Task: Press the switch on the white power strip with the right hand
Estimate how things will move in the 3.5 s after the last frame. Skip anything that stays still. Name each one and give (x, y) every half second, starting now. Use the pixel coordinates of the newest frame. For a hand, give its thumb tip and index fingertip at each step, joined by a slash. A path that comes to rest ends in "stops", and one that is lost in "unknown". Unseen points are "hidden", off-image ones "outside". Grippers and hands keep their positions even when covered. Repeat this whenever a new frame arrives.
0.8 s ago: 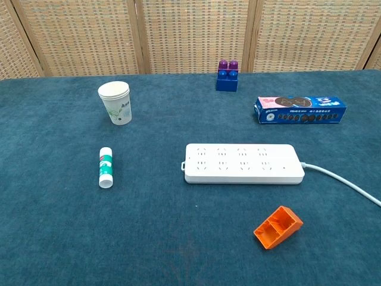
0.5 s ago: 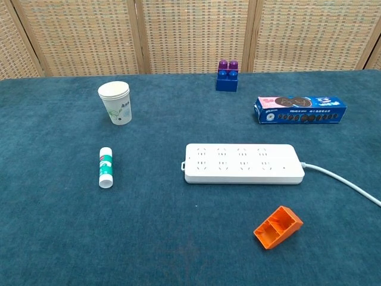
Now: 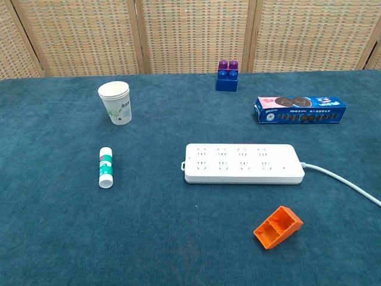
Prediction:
five-fingered robot hand: outside (365, 112)/(326, 89) (323, 134)/(298, 143) (310, 140)/(288, 149) (302, 145)/(282, 154) (301, 148)/(282, 158) (298, 142)/(280, 152) (330, 101)/(305, 100)

